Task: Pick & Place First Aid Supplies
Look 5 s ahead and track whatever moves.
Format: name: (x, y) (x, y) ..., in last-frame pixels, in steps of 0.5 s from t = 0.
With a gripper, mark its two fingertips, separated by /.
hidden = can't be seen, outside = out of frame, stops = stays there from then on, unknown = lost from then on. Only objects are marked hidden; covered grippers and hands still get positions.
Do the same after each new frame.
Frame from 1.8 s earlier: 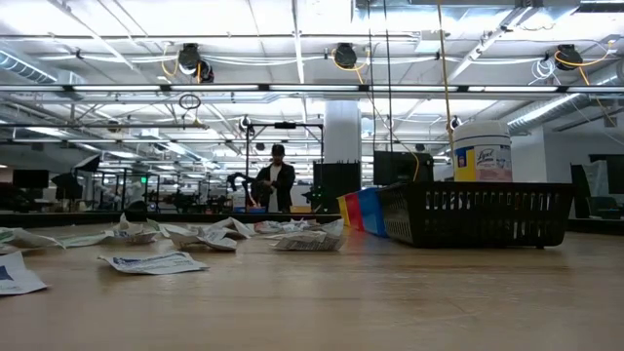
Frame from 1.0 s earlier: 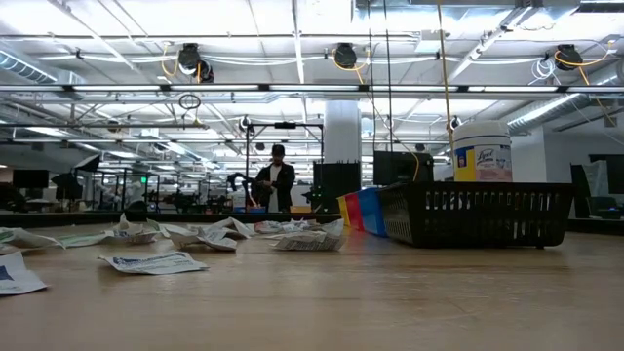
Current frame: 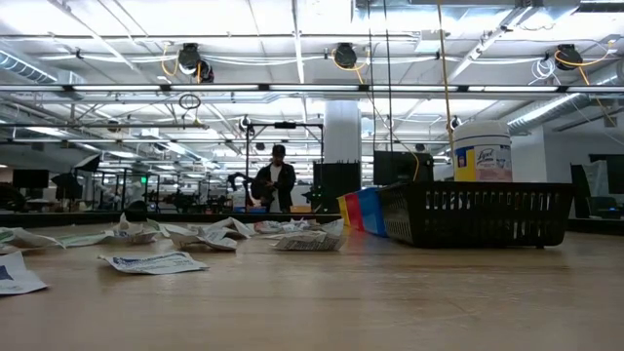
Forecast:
white first aid packet: hidden hidden hidden hidden hidden hidden (398, 88) (417, 179) hidden hidden hidden
robot's right gripper: outside outside outside outside outside outside (399, 96)/(399, 96) (418, 180)/(418, 180) (388, 152)/(386, 153) outside outside

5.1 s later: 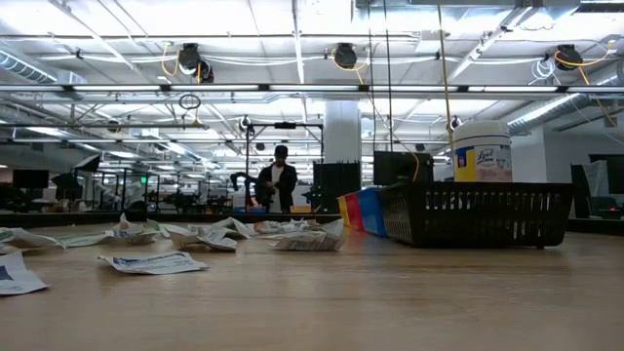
robot's left gripper: outside outside (33, 158)/outside outside outside outside outside outside outside outside outside

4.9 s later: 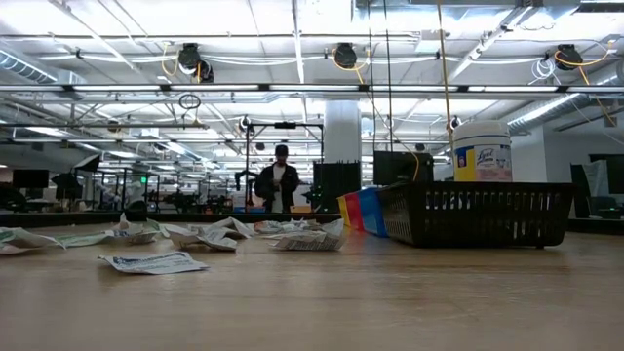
white packet with blue logo: hidden hidden (395, 63) (409, 162) hidden hidden hidden hidden hidden hidden hidden
robot's left gripper: outside outside outside outside outside outside outside outside (160, 3)/outside (110, 49)/(134, 37) (114, 177)/(136, 180)
robot's right gripper: outside outside (396, 72)/(396, 72) (412, 165)/(412, 165) (418, 185)/(417, 185) (406, 163)/(404, 167) outside outside outside outside outside

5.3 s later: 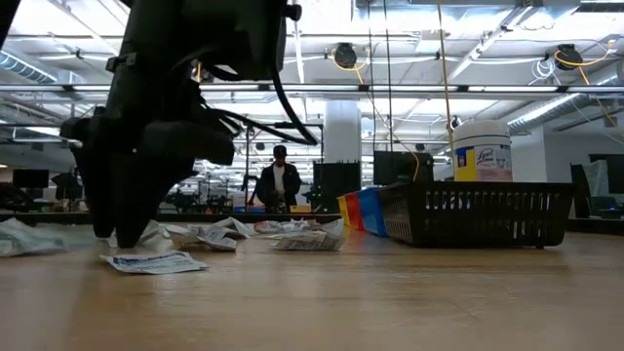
white packet with green print: (86, 237) (86, 235) (105, 231) (127, 234) stops
crumpled white packet: (134, 234) (137, 234) (137, 232) (175, 100) hidden hidden hidden hidden hidden (403, 30) (405, 99)
robot's left gripper: (97, 237)/(119, 248) (112, 242)/(125, 249) (121, 243)/(122, 243) (170, 94)/(170, 94) outside outside outside outside outside outside outside
robot's right gripper: outside outside outside outside outside outside outside outside outside outside (407, 103)/(407, 103)

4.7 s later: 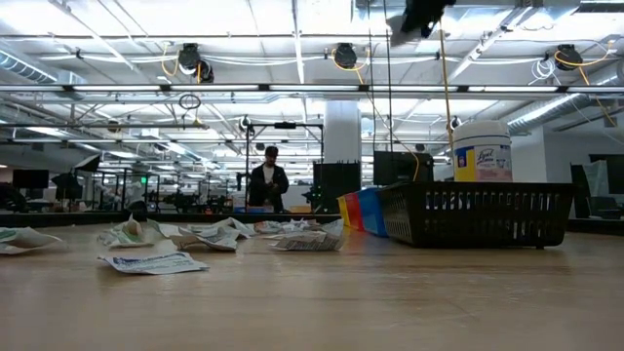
crumpled white packet: (403, 30) (407, 144) hidden hidden hidden hidden hidden hidden hidden hidden hidden
crumpled packet with blue print: (204, 239) (204, 239) (204, 239) (204, 239) (204, 239) (206, 238) (208, 237) (212, 233) (244, 53) hidden hidden
robot's left gripper: outside outside outside (247, 9)/outside (233, 44)/(234, 20) (217, 127)/(209, 116) (210, 244)/(200, 249) (212, 237)/(210, 238) (249, 57)/(249, 56) outside outside
robot's right gripper: (405, 34)/(405, 34) (413, 145)/(413, 145) (421, 182)/(417, 181) (391, 138)/(384, 140) outside outside outside outside outside outside outside

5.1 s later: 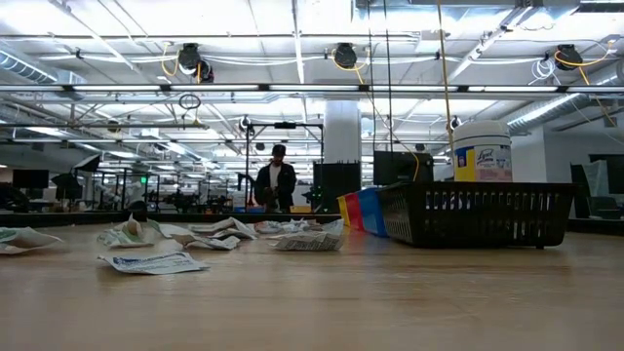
crumpled packet with blue print: hidden hidden hidden hidden (405, 64) (407, 111) (411, 184) hidden hidden hidden hidden
robot's left gripper: outside outside outside outside outside outside outside outside outside (228, 18)/outside (237, 83)/(236, 65)
robot's right gripper: outside outside outside outside (392, 14)/(392, 14) (402, 126)/(402, 126) (417, 169)/(413, 170) (361, 57)/(361, 78) outside outside outside

